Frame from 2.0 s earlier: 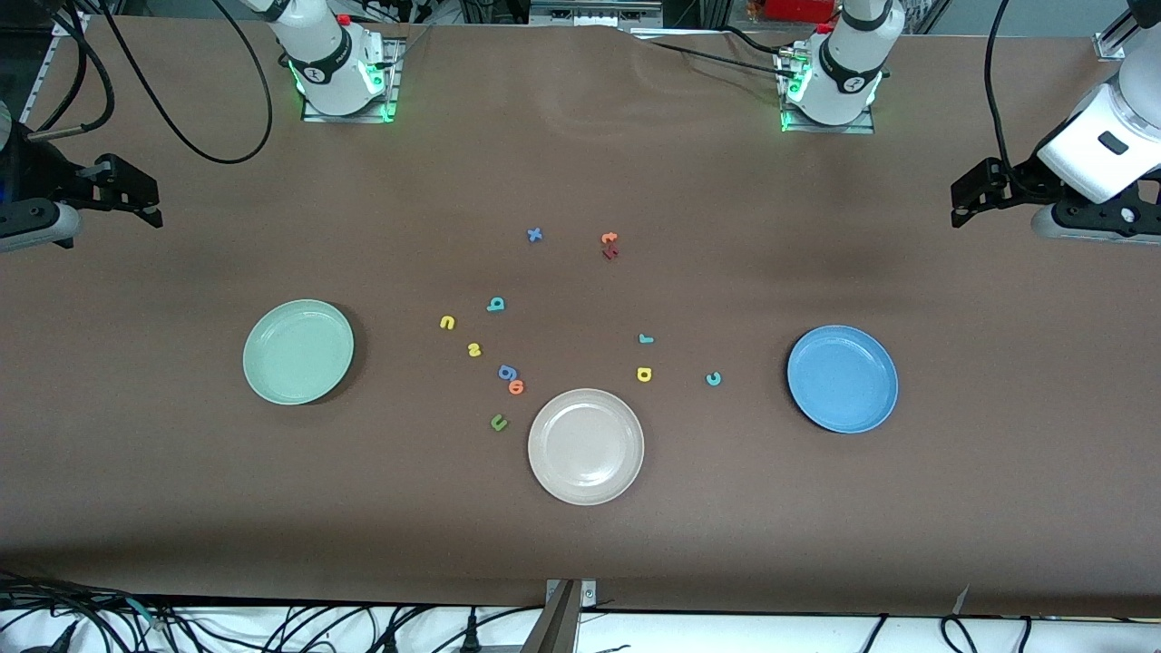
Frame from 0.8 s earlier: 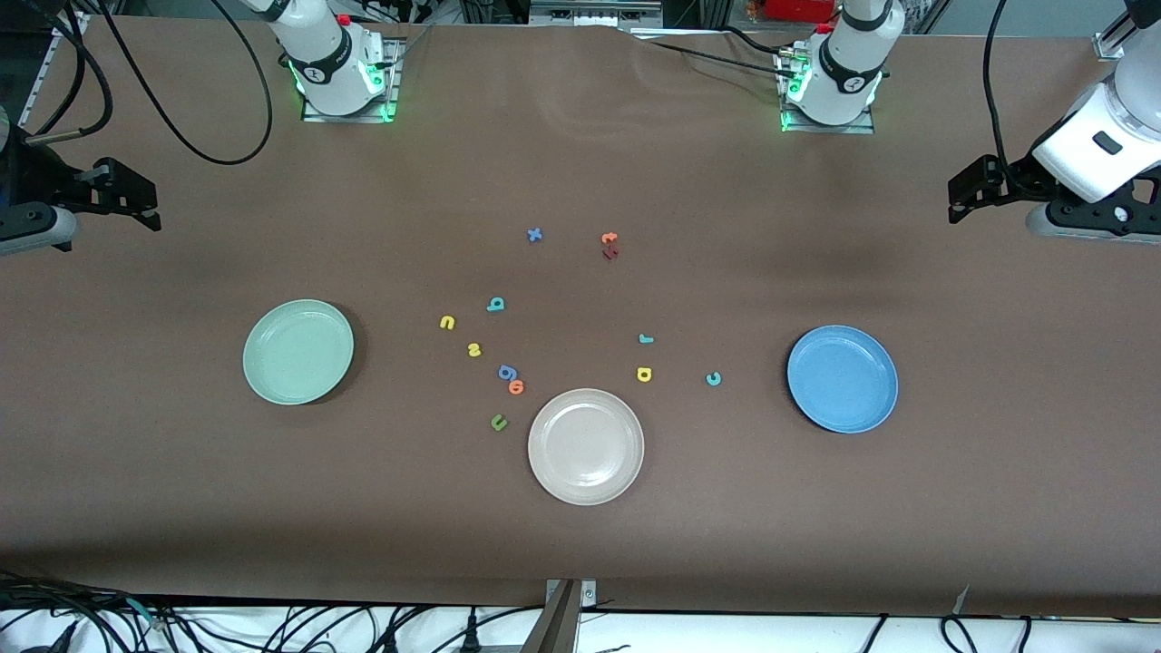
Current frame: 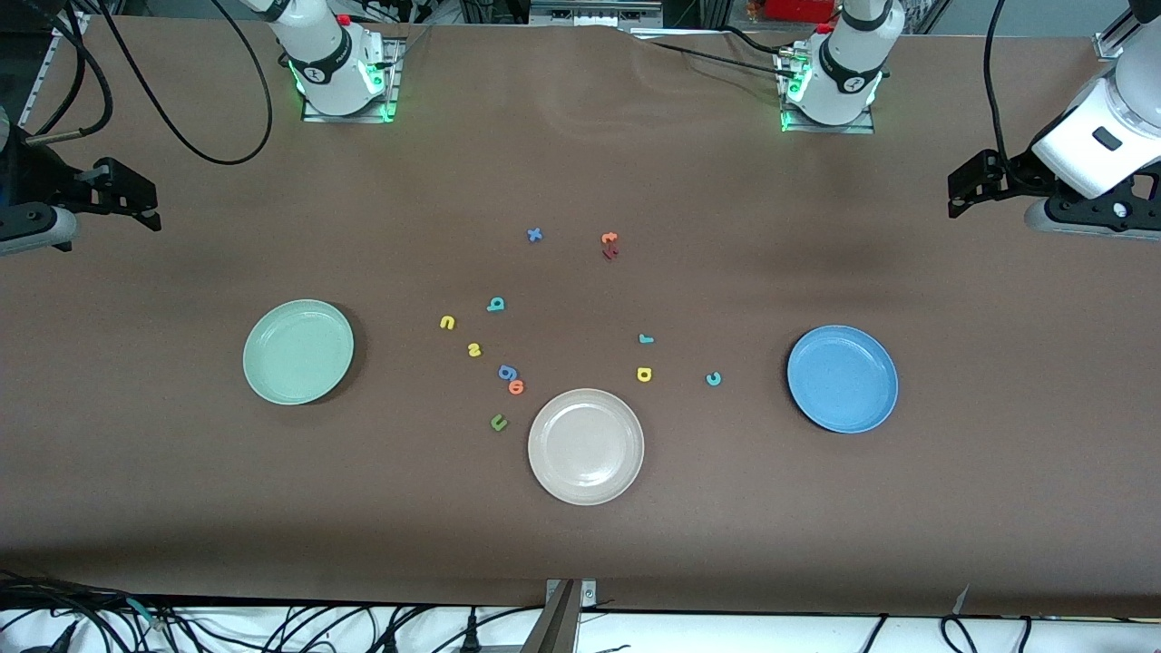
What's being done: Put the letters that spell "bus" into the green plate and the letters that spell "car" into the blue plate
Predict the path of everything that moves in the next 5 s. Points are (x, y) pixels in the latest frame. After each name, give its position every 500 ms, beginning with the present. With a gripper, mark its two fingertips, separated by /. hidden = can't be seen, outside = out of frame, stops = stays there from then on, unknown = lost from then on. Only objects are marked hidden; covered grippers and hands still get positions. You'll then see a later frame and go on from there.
robot's left gripper: (951, 212)/(1026, 219) (951, 212)/(1026, 219) (951, 212)/(1026, 219) (951, 212)/(1026, 219) (951, 212)/(1026, 219) (951, 211)/(1026, 218) (951, 211)/(1026, 218) (951, 211)/(1026, 218) (904, 226)/(970, 236) (790, 304)/(847, 320) (716, 363)/(764, 379)
robot's right gripper: (73, 244)/(154, 225) (74, 244)/(155, 225) (74, 244)/(155, 225) (74, 244)/(155, 225) (74, 244)/(155, 225) (74, 244)/(155, 225) (74, 244)/(155, 225) (74, 244)/(155, 225) (74, 244)/(155, 225) (75, 253)/(156, 234) (127, 297)/(199, 278)

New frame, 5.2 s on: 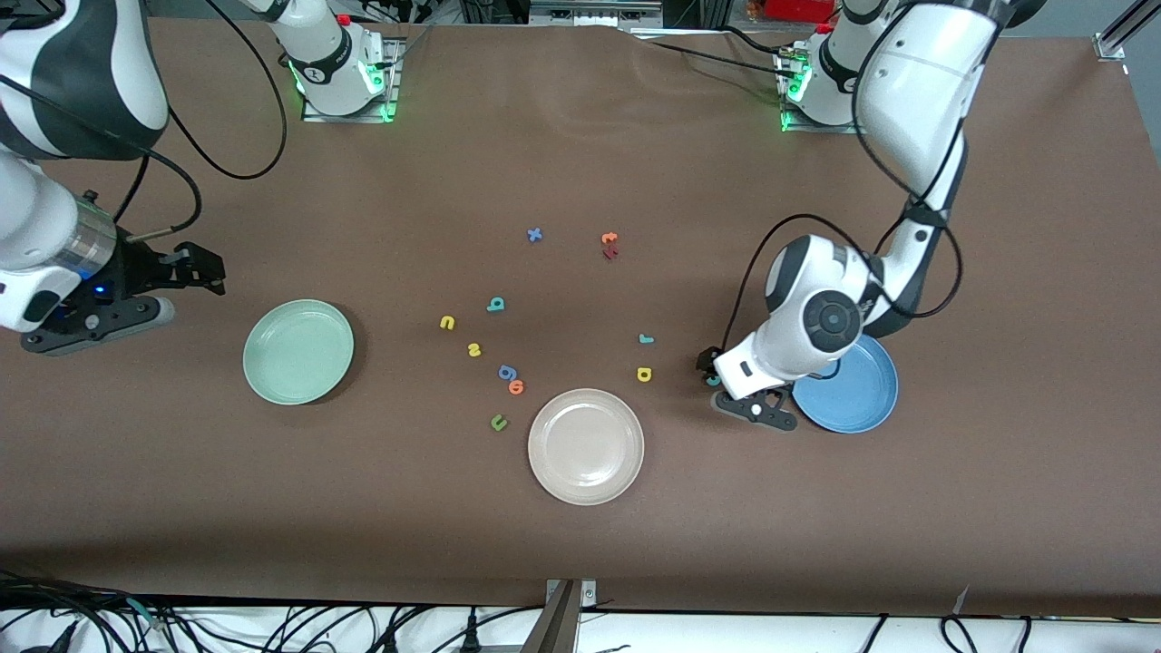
teal letter c: (713, 379) hidden hidden hidden hidden hidden hidden hidden hidden hidden (815, 354)
robot's left gripper: (706, 372)/(751, 388) (689, 378)/(723, 390) (691, 375)/(724, 387) (697, 369)/(729, 380) (696, 373)/(725, 384) (703, 377)/(718, 382) (721, 371)/(736, 377) (824, 378)/(839, 386) (803, 366)/(836, 387) (707, 353)/(753, 373) (628, 333)/(671, 353)
robot's right gripper: (146, 308)/(216, 288) (164, 316)/(232, 295) (257, 306)/(320, 302) (339, 310)/(391, 314) (397, 306)/(443, 317) (416, 313)/(459, 324) (418, 312)/(460, 324) (427, 313)/(467, 324) (435, 316)/(463, 324) (442, 320)/(458, 324) (444, 324)/(455, 327)

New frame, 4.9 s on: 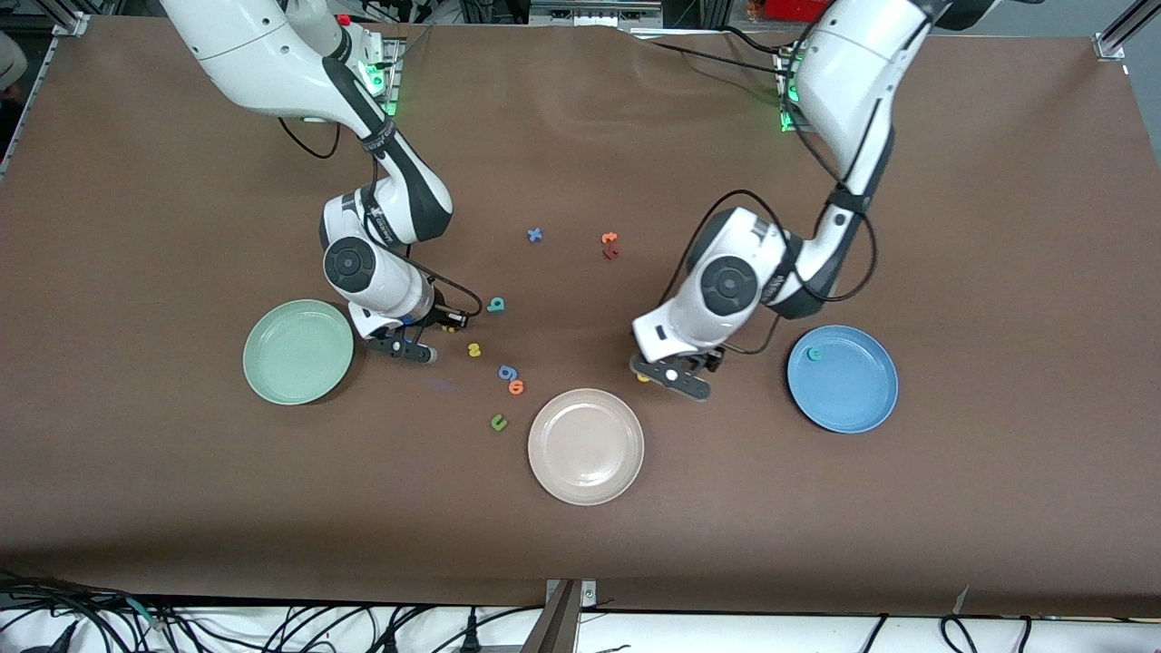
yellow letter u: (446, 323) (409, 333) (331, 336) (313, 336) stops
robot's left gripper: (645, 341)/(690, 362) (622, 326)/(659, 345) (631, 330)/(658, 344) (638, 335)/(652, 341) (694, 338)/(709, 343) (795, 364)/(812, 370) (815, 367)/(845, 383) (732, 358)/(776, 388) (652, 367)/(694, 394) (615, 353)/(655, 378) (619, 357)/(656, 380)
robot's right gripper: (445, 322)/(456, 325) (411, 330)/(423, 333) (311, 335)/(324, 334) (302, 336)/(316, 334) (280, 340)/(327, 338) (369, 326)/(416, 331) (425, 332)/(470, 336) (432, 357)/(479, 354) (444, 355)/(490, 350) (452, 353)/(491, 348) (468, 355)/(479, 354)

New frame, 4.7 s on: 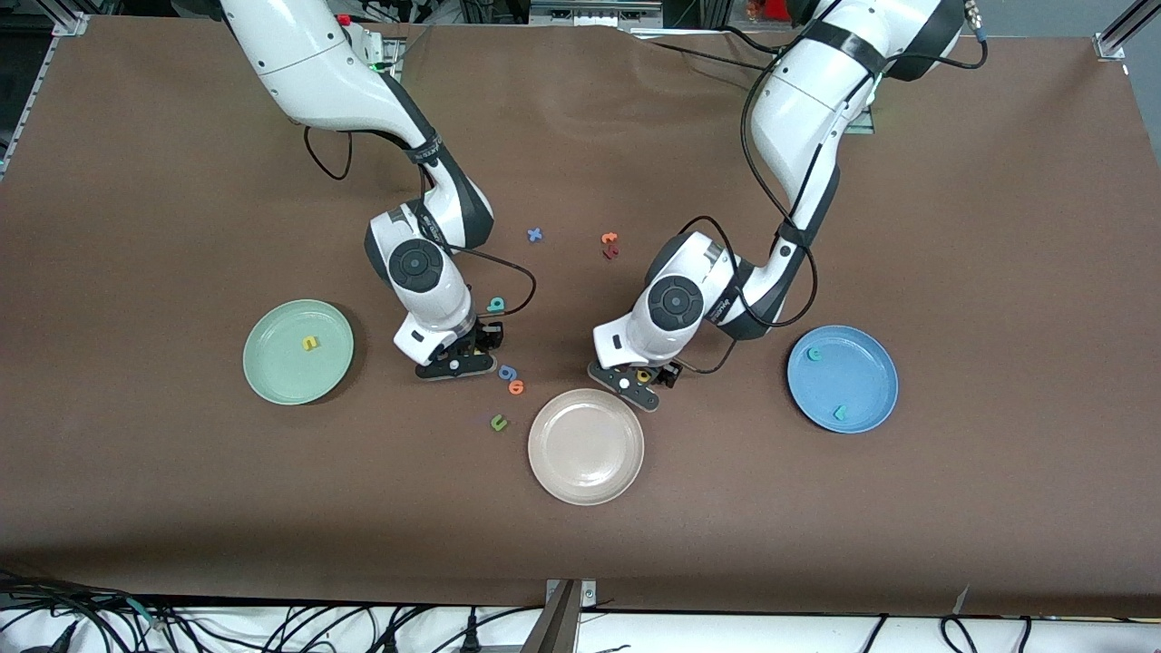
yellow letter s: (473, 350) hidden hidden hidden hidden hidden (314, 361) stops
yellow letter a: (644, 374) hidden hidden hidden hidden hidden hidden (858, 399) stops
robot's left gripper: (612, 352)/(652, 376) (621, 361)/(653, 380) (630, 369)/(643, 377) (679, 373)/(692, 380) (810, 380)/(823, 389) (824, 370)/(853, 394) (821, 351)/(868, 382) (900, 271)/(968, 291) (963, 230)/(1036, 241) (937, 223)/(1011, 232) (941, 224)/(1014, 232)
robot's right gripper: (461, 355)/(485, 352) (466, 357)/(477, 355) (397, 362)/(408, 359) (299, 360)/(310, 356) (290, 359)/(307, 352) (313, 358)/(360, 348) (424, 332)/(471, 336) (470, 308)/(514, 313) (469, 308)/(513, 312) (478, 306)/(520, 309) (493, 310)/(509, 311)

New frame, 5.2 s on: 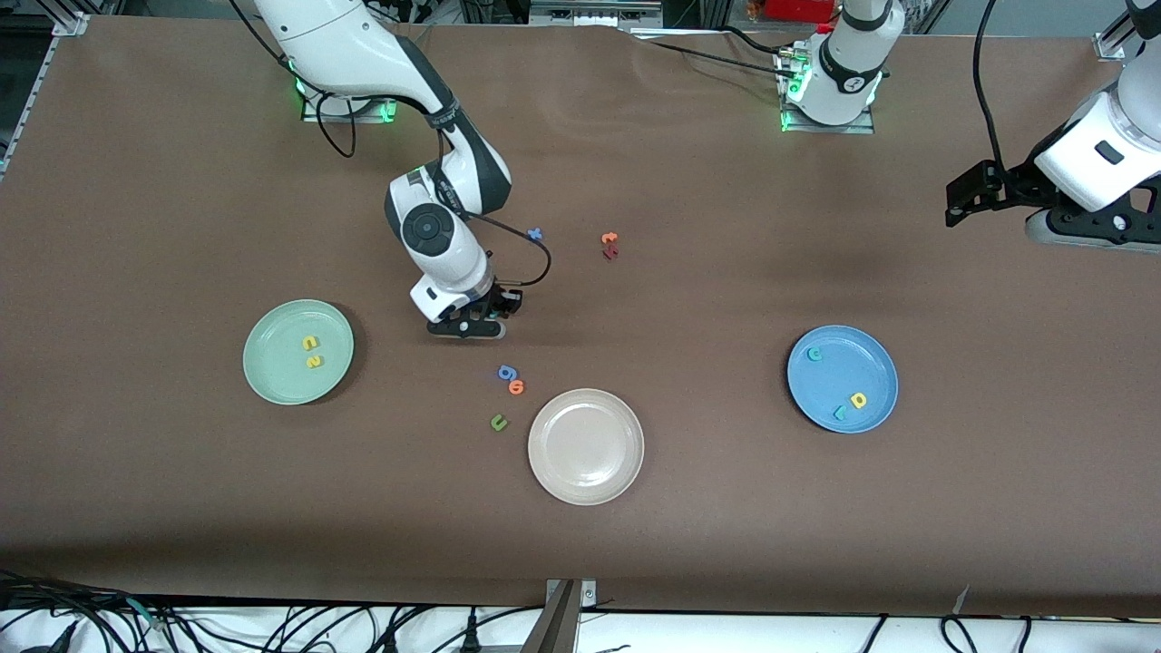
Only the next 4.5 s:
robot's right gripper: (488, 314)/(504, 315) (399, 341)/(415, 339) (291, 352)/(308, 347) (285, 353)/(315, 344) (211, 361)/(266, 345) (80, 305)/(153, 285) (45, 279)/(126, 260) (48, 285)/(130, 266) (40, 284)/(123, 266) (62, 275)/(141, 268)

